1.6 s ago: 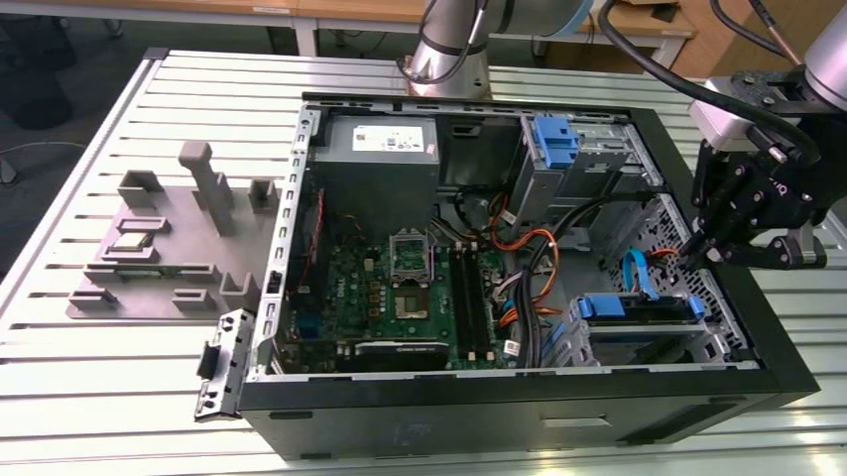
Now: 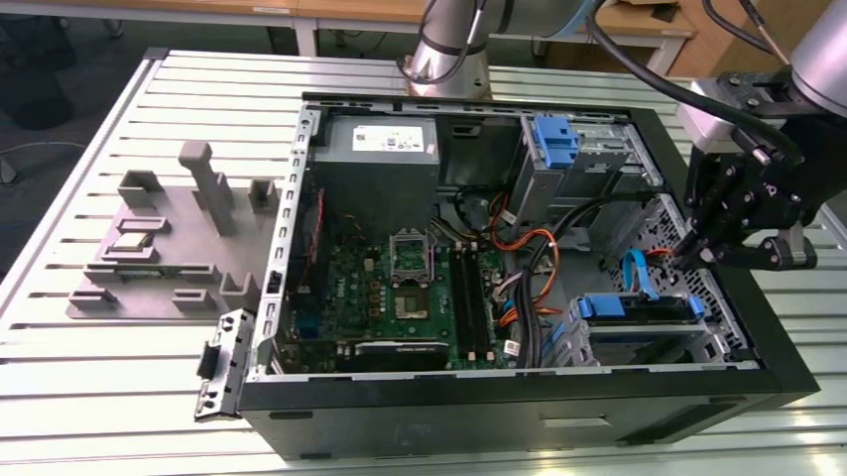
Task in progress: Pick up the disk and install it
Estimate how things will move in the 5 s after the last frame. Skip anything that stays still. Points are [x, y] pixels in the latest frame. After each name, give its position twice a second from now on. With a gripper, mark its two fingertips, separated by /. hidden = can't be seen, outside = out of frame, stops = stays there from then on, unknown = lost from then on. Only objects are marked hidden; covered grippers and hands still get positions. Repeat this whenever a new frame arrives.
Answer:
gripper: [687, 255]/[691, 261] [684, 256]/[688, 263] [685, 260]/[688, 267] [685, 261]/[688, 268] [685, 262]/[688, 268] [686, 265]/[690, 271] [688, 269]/[691, 276] stops

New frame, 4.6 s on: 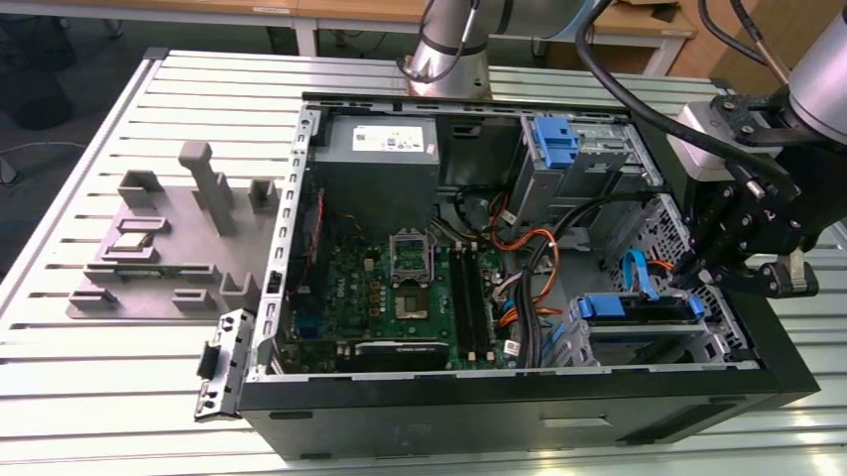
gripper: [686, 274]/[689, 281] [686, 274]/[689, 281] [684, 274]/[688, 281] [684, 275]/[687, 282] [682, 277]/[686, 284] [680, 280]/[683, 287] [678, 284]/[681, 291] stops

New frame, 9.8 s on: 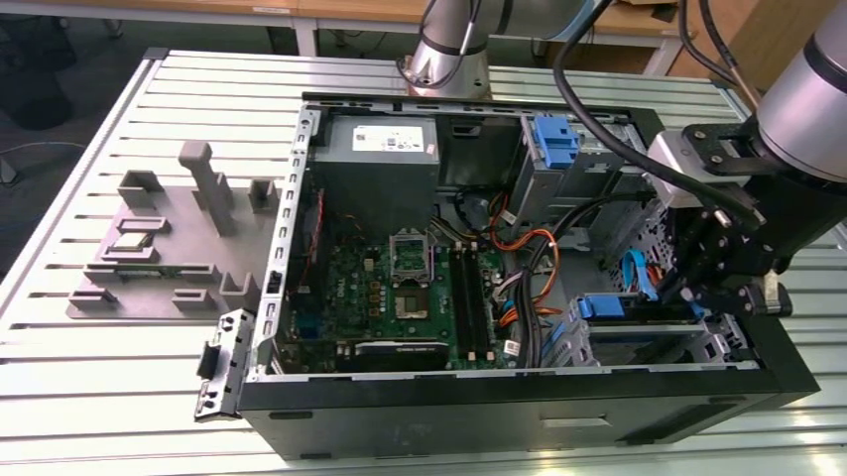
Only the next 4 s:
gripper: [670, 291]/[673, 298] [668, 292]/[671, 299] [668, 293]/[671, 300] [667, 294]/[670, 300] [666, 293]/[669, 301] [668, 287]/[675, 301] [676, 279]/[683, 293] [682, 272]/[689, 287] [683, 272]/[690, 286]

